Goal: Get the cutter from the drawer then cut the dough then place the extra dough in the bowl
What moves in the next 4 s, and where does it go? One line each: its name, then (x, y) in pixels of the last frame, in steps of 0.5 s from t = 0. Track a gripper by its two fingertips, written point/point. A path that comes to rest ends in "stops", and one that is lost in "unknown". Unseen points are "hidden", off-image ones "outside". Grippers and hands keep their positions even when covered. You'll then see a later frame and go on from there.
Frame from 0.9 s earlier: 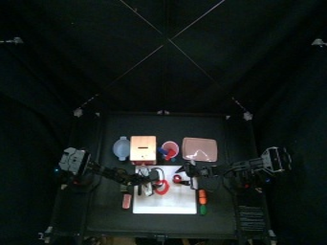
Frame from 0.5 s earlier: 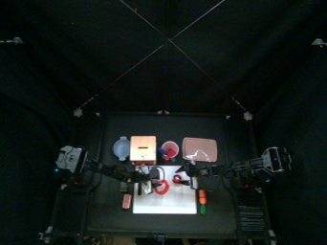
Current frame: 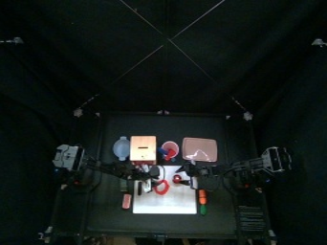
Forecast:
red dough ring: (161, 187) (161, 187) (161, 187) (162, 187) (160, 186) (151, 179) (143, 171) (134, 160) (130, 150)
robot's left gripper: (159, 174)/(160, 184) (160, 174)/(161, 184) (161, 176)/(161, 186) (161, 176)/(161, 185) (161, 177)/(161, 184) (159, 177)/(159, 184) (152, 172)/(151, 179) (132, 158)/(132, 166) (126, 142)/(128, 149)

